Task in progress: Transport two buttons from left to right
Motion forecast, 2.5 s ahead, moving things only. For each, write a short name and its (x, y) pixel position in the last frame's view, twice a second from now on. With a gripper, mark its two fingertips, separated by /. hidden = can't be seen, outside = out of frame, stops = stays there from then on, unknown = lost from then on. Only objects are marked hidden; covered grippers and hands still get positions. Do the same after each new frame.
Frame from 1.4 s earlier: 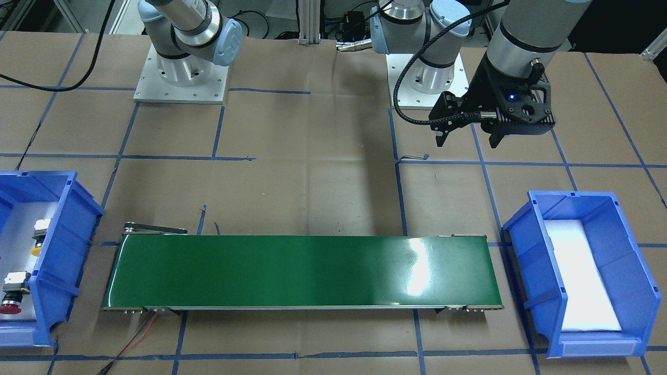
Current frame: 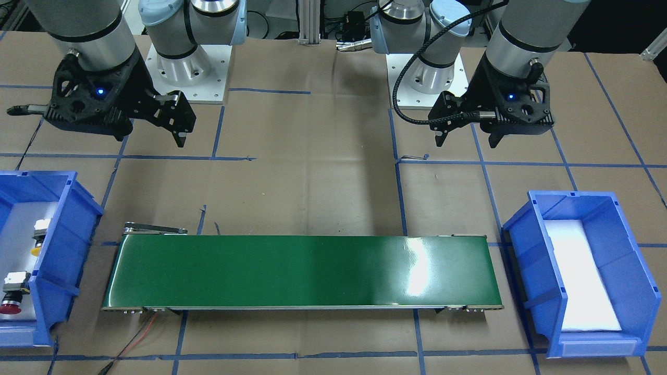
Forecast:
robot's right gripper: (182, 142)/(127, 136) (203, 130)/(150, 126) stops

